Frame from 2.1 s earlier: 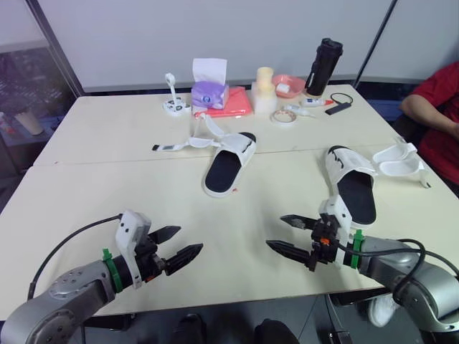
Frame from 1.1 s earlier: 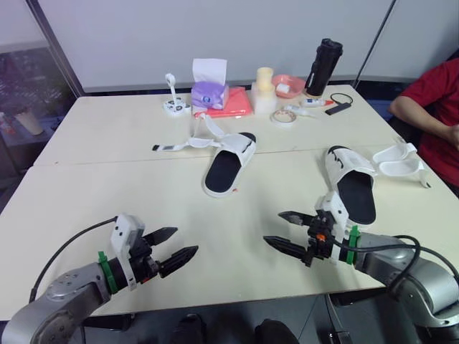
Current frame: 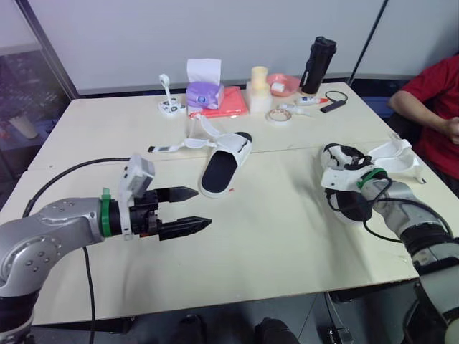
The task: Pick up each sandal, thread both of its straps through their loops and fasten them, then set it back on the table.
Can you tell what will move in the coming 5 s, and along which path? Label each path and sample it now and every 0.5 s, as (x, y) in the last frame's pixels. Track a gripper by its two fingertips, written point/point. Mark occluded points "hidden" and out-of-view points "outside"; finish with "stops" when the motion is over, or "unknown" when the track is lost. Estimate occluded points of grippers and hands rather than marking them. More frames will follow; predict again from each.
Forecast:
white sandal with black insole: (349, 183) (320, 197) (292, 212) (289, 215) (287, 219) (287, 221) (289, 223) (289, 223) (290, 223) (291, 223) (293, 225)
left gripper: (199, 193)/(212, 221) (199, 194)/(213, 221) (200, 195)/(214, 221) (213, 198)/(222, 224) (226, 200)/(231, 227) (240, 212)/(241, 231) (253, 229)/(251, 237) (255, 232)/(253, 238) (256, 232)/(253, 238) (255, 231)/(253, 236) (253, 229)/(252, 233)
right gripper: (341, 147)/(333, 161) (306, 173)/(304, 183) (270, 200)/(275, 206) (281, 195)/(285, 205) (291, 191)/(294, 205) (297, 175)/(296, 195) (300, 151)/(294, 179) (289, 150)/(285, 168) (288, 151)/(288, 155) (286, 157)/(286, 162) (289, 184)/(287, 194)

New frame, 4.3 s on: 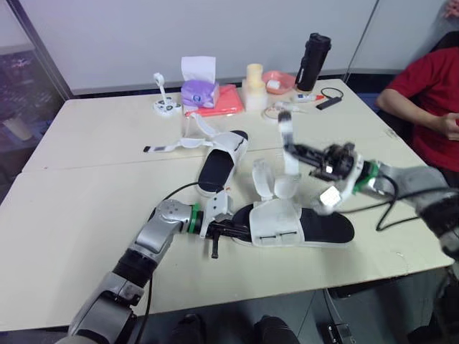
white sandal with black insole: (290, 223) (292, 224) (294, 226) (296, 227) (297, 227) (298, 226) (298, 227) (299, 227) (300, 228) (301, 230) (302, 232)
left gripper: (256, 231)/(254, 237) (254, 230)/(252, 234) (252, 228)/(251, 231) (250, 226)/(249, 229) (254, 227)/(253, 230) (255, 228)/(253, 231) stops
right gripper: (284, 146)/(285, 150) (288, 173)/(286, 181) (292, 201)/(287, 213) (296, 228)/(288, 244) (273, 256)/(265, 272) (254, 252)/(251, 259) (262, 247)/(261, 249) (276, 233)/(276, 235) (290, 219)/(290, 221) (296, 216)/(296, 218) (291, 227)/(291, 229)

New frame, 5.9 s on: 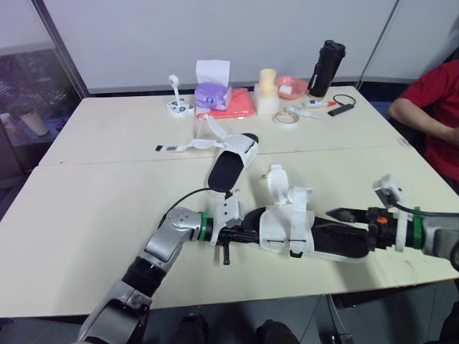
white sandal with black insole: (302, 232) (297, 225) (296, 224) (295, 224) (297, 225) (297, 224) (298, 224) (298, 224) (298, 224) (297, 223) (295, 221)
right gripper: (326, 213)/(316, 227) (315, 248)/(306, 268) (302, 245)/(299, 255) (302, 267)/(302, 270) (319, 300)/(319, 303) (300, 231)/(301, 235) (283, 194)/(283, 196) (287, 182)/(280, 188) (290, 177)/(282, 184) (284, 179)/(283, 182) (280, 182)/(279, 185)

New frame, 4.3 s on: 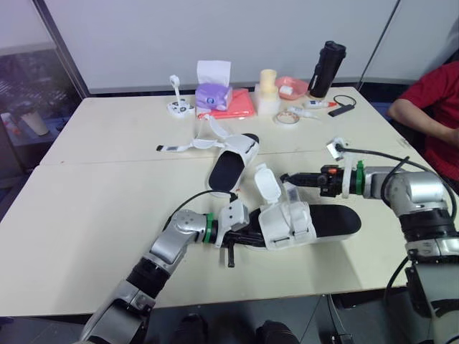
white sandal with black insole: (298, 224) (296, 222) (293, 220) (291, 218) (290, 216) (290, 220) (291, 221) stops
left gripper: (268, 239)/(267, 244) (268, 238)/(266, 243) (267, 237)/(266, 242) (265, 232)/(264, 237) (258, 211)/(258, 216) (251, 210)/(251, 214) (245, 221)/(243, 225) stops
right gripper: (285, 178)/(285, 181) (281, 181)/(281, 183) (277, 184)/(277, 186) (277, 185)/(277, 187) (292, 180)/(291, 181) (285, 174)/(284, 176) (269, 163)/(268, 165) (260, 161)/(257, 164) (249, 154)/(247, 156) (254, 162)/(255, 165) (278, 162)/(275, 176)

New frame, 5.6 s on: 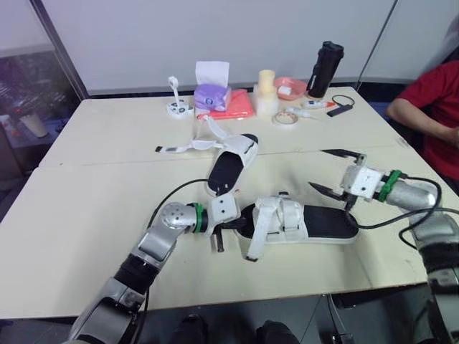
right gripper: (321, 150)/(308, 182) (298, 226)/(293, 249) (273, 248)/(266, 266) (257, 251)/(255, 256) (264, 202)/(264, 204) (270, 200)/(270, 203) (274, 214)/(274, 216) (272, 214)/(272, 216) (273, 217)/(273, 219) (274, 219)/(274, 221) (277, 218)/(277, 221)

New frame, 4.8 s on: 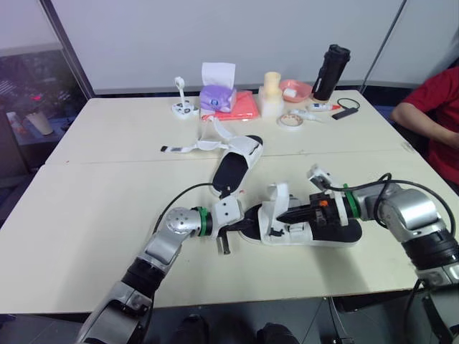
right gripper: (276, 218)/(276, 220) (279, 219)/(279, 221) (280, 213)/(275, 234) (284, 209)/(277, 230) (274, 219)/(273, 224) (272, 223)/(272, 225) (273, 229)/(274, 231) (277, 229)/(278, 231) (276, 230)/(278, 232) (275, 227)/(273, 229) (274, 221)/(268, 225)

